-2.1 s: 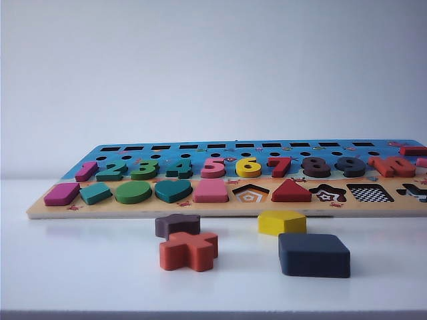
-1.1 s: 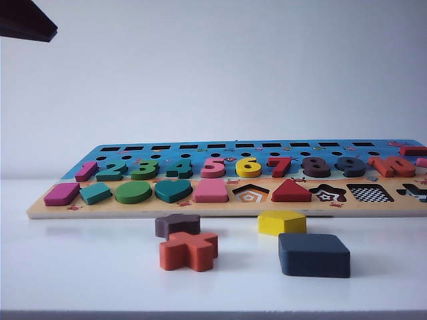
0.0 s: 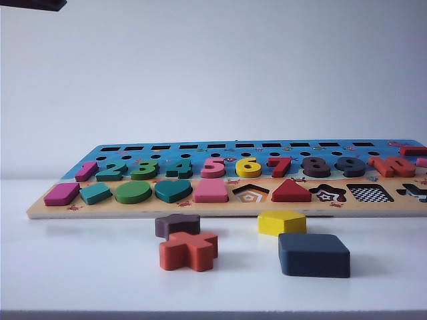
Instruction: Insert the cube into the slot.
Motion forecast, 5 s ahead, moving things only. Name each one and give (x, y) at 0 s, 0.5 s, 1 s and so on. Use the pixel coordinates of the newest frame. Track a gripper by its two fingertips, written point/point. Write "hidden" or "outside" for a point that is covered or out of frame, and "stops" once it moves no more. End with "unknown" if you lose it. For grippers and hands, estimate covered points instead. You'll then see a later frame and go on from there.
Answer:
dark blue square block: (314, 255) (314, 255) (314, 255) (314, 255) (314, 255) (314, 255) (314, 255) (314, 255) (315, 256) (315, 256) (287, 186)
robot's left gripper: (65, 5)/(65, 5) (64, 27)/(64, 27) (71, 22)/(71, 22) (75, 19)/(75, 19) (75, 18)/(75, 18) (83, 28)/(83, 28) (98, 35)/(98, 35) (107, 50)/(107, 50) (105, 63)/(105, 63) (108, 59)/(108, 59) (108, 59)/(108, 59)
robot's right gripper: outside outside outside (354, 46)/(330, 83) (340, 178)/(315, 178) (323, 244)/(307, 220) (316, 271)/(302, 239) (314, 268)/(304, 245) (314, 267)/(305, 246) (318, 276)/(309, 251) (318, 269)/(311, 251)

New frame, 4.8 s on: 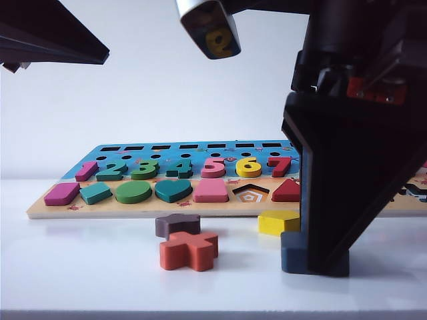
dark blue square block: (315, 253) (253, 102) hidden hidden hidden (371, 117) (378, 142) (377, 162) (372, 184) (374, 187) (373, 187)
robot's left gripper: (108, 59)/(108, 59) (108, 59)/(108, 59) (119, 52)/(119, 52) (127, 50)/(127, 50) (134, 45)/(134, 45) (143, 54)/(143, 54) (150, 63)/(150, 63) (155, 65)/(155, 65) stops
robot's right gripper: (317, 273)/(310, 254) (264, 145)/(272, 148) outside outside (330, 42)/(367, 46) (353, 119)/(391, 122) (359, 143)/(395, 146) (348, 159)/(381, 162) (353, 186)/(386, 187) stops

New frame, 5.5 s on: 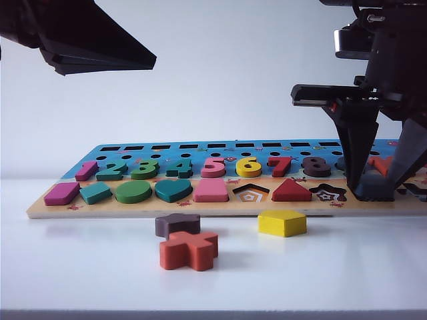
robot's right gripper: (354, 187)/(386, 189) (353, 188)/(386, 189) (347, 188)/(391, 190) (347, 171)/(393, 174) (368, 184)/(411, 185) (381, 179)/(390, 180) (393, 194)/(394, 194) (382, 205)/(384, 205) (384, 201)/(385, 201) (377, 201)/(378, 201) (367, 201)/(368, 201)

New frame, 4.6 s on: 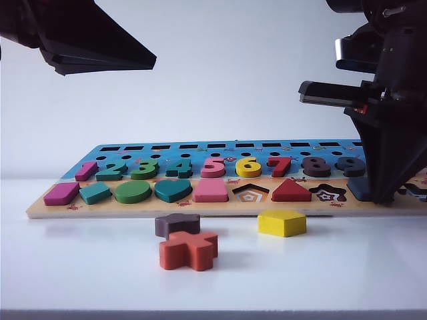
robot's left gripper: (155, 65)/(155, 65) (155, 65)/(155, 65) (153, 53)/(153, 53) (144, 18)/(144, 18) (129, 15)/(129, 15) outside outside outside outside outside outside
robot's right gripper: (375, 200)/(376, 200) (369, 178)/(371, 178) (362, 79)/(378, 85) (402, 79)/outside outside outside outside outside outside outside outside

